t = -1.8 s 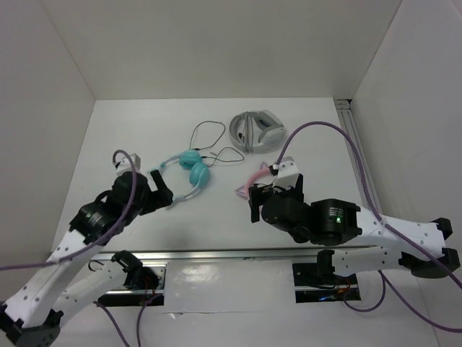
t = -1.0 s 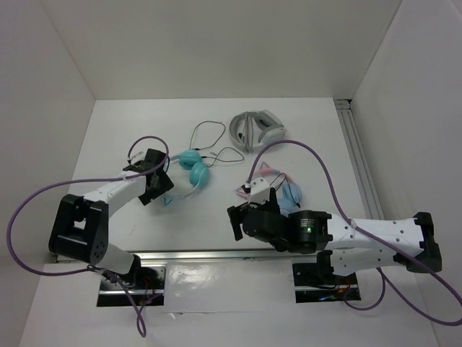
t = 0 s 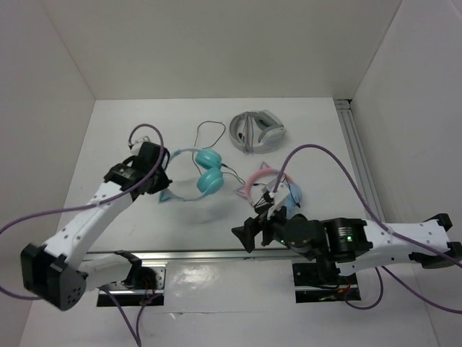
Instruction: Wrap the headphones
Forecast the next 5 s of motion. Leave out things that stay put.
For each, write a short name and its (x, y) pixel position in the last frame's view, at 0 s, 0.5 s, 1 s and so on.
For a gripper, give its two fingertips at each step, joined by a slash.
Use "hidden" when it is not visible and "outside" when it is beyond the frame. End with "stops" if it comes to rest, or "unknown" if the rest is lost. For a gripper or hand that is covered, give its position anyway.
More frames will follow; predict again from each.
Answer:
teal cat-ear headphones: (193, 174) (156, 163) (138, 180) (130, 179) (137, 181) (140, 181) (147, 181) (149, 179) (140, 176) stops
thin black headphone cable: (212, 150) (212, 161) (206, 178) (205, 174) (208, 184) stops
robot's left gripper: (163, 183)/(164, 183) (110, 171)/(110, 171) (102, 185)/(102, 185) (96, 185)/(97, 185) (103, 187)/(103, 187) (106, 187)/(106, 187) (111, 188)/(112, 188) (114, 185)/(114, 185) (100, 181)/(100, 180) (102, 183)/(102, 183) (102, 184)/(103, 184)
robot's right gripper: (232, 228)/(254, 209) (218, 230)/(235, 203) (200, 205)/(222, 179) (220, 181)/(228, 173) (216, 196)/(227, 177) (198, 215)/(206, 191) (216, 204)/(229, 181) (194, 206)/(208, 185) (213, 196)/(213, 196) (204, 203)/(211, 195) (202, 203)/(202, 203)

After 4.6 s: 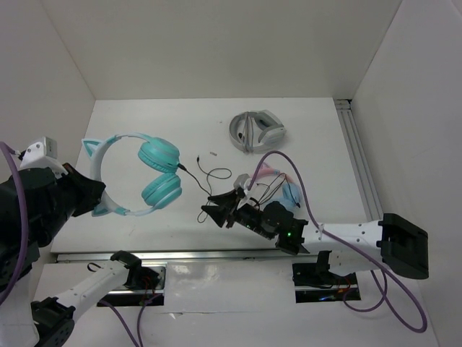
teal cat-ear headphones: (136, 174) (139, 176) (145, 177) (162, 192) (186, 213) (192, 217) (191, 215) (192, 220) (192, 230) (186, 227) (184, 216)
thin black headphone cable: (208, 187) (208, 187) (211, 186) (217, 190) (217, 192) (212, 203) (210, 203) (208, 203) (206, 208) (206, 204) (208, 197)
robot's left gripper: (102, 183)/(102, 183) (104, 185)/(105, 185) (102, 187)/(102, 187) (128, 189)/(129, 189) (160, 198)/(160, 198) (171, 201)/(171, 201) (169, 201)/(170, 201) (165, 203)/(166, 203) (173, 209)/(173, 209) (163, 208)/(163, 208) (159, 200)/(159, 201)
robot's right gripper: (201, 206)/(207, 198) (202, 202)/(202, 202) (215, 210)/(215, 210) (236, 191)/(236, 191) (227, 162)/(227, 162) (202, 160)/(202, 160) (201, 158)/(201, 158) (200, 156)/(200, 156) (196, 170)/(198, 167) (204, 183)/(209, 174) (202, 198)/(209, 182)

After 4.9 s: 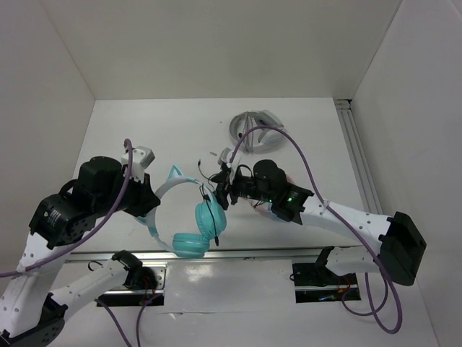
teal cat-ear headphones: (184, 216) (186, 212) (183, 200) (176, 182) (168, 159) (167, 152) (165, 152) (158, 156) (151, 155) (146, 149) (146, 150)
thin black headphone cable: (209, 197) (206, 194) (197, 186) (183, 178) (170, 173) (168, 173) (167, 174) (174, 171) (171, 174) (173, 178) (164, 183)
robot's left gripper: (158, 200)/(159, 201) (161, 199)/(161, 200) (154, 192)/(154, 192) (153, 180)/(153, 180) (136, 167)/(137, 167) (136, 158)/(136, 158) (131, 160)/(132, 160) (128, 165)/(129, 165) (124, 166)/(124, 166) (113, 158)/(113, 157) (119, 154)/(119, 153)
robot's right gripper: (203, 197)/(210, 180) (192, 197)/(199, 183) (187, 197)/(194, 184) (176, 213)/(181, 200) (165, 229)/(168, 218) (165, 232)/(167, 222) (163, 236)/(166, 222) (172, 206)/(185, 197) (166, 211)/(173, 205) (180, 231)/(180, 231) (160, 268)/(160, 268)

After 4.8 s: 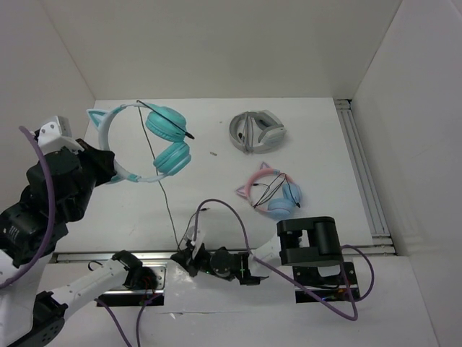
teal cat-ear headphones: (144, 142) (147, 161) (154, 178) (161, 191) (163, 202) (166, 204) (177, 197) (179, 193) (170, 188) (162, 171) (158, 160)
thin black headphone cable: (167, 181) (158, 186) (160, 189) (168, 194) (174, 204) (180, 199) (189, 180) (193, 175) (178, 177) (166, 163) (160, 153)
robot's left gripper: (111, 152)/(111, 152) (122, 170)/(123, 170) (121, 192)/(121, 191) (130, 193)/(130, 193) (134, 198)/(135, 198) (130, 193)/(130, 193) (143, 190)/(143, 190) (151, 188)/(152, 188) (131, 175)/(131, 175) (127, 170)/(127, 170) (120, 157)/(121, 157)
robot's right gripper: (171, 256)/(171, 256) (156, 267)/(156, 267) (153, 243)/(153, 243) (171, 192)/(171, 192) (191, 157)/(191, 157) (213, 123)/(214, 122) (221, 108)/(221, 108) (219, 118)/(219, 118) (191, 155)/(191, 155) (162, 194)/(162, 194) (159, 206)/(159, 206)

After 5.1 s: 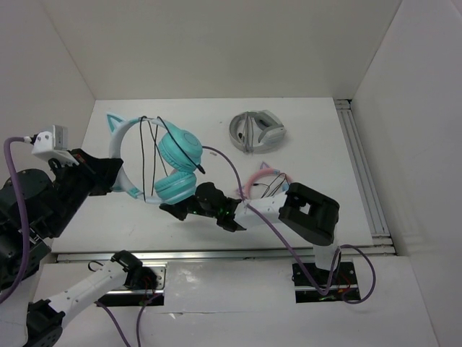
teal cat-ear headphones: (157, 160) (152, 163) (149, 165) (146, 165) (146, 165) (143, 167) (153, 148) (163, 154) (173, 179) (186, 200) (185, 203)
thin black headphone cable: (159, 152) (154, 156) (151, 159) (148, 158) (148, 158) (147, 160) (157, 152) (165, 160) (173, 180) (189, 201) (186, 203)
robot's left gripper: (120, 158)/(120, 158) (114, 162)/(114, 162) (115, 165)/(116, 165) (111, 164)/(112, 164) (110, 164)/(111, 164) (108, 166)/(109, 166) (105, 149)/(105, 149) (127, 159)/(127, 159) (138, 180)/(139, 180) (156, 196)/(157, 196) (159, 192)/(159, 192)
robot's right gripper: (160, 207)/(160, 206) (163, 212)/(165, 208) (168, 214)/(168, 214) (168, 218)/(170, 213) (164, 215)/(165, 211) (161, 210)/(161, 210) (166, 230)/(166, 230) (163, 228)/(163, 228) (171, 207)/(171, 207) (184, 193)/(184, 193) (196, 175)/(196, 175)

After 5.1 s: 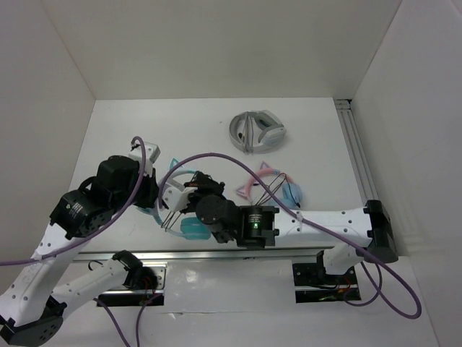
teal cat-ear headphones: (183, 202) (192, 196) (193, 203) (193, 207) (199, 197) (201, 170) (204, 149) (205, 133) (200, 131) stops
thin black headphone cable: (184, 202) (195, 196) (197, 198) (197, 203) (203, 192) (202, 167) (205, 146) (203, 130) (198, 128) stops
robot's left gripper: (159, 191)/(159, 191) (163, 188)/(163, 188) (166, 188)/(166, 189) (166, 195)/(166, 196) (174, 185)/(174, 185) (173, 165)/(173, 165) (182, 153)/(183, 153) (180, 130)/(181, 130) (170, 132)/(171, 132) (160, 133)/(180, 129) (145, 97)/(170, 92)
robot's right gripper: (198, 172)/(199, 172) (212, 160)/(216, 155) (227, 150)/(233, 142) (244, 140)/(260, 127) (246, 127)/(276, 117) (244, 159)/(272, 149) (244, 171)/(271, 160) (240, 173)/(267, 162) (241, 175)/(268, 164) (239, 181)/(265, 171) (239, 184)/(265, 175)

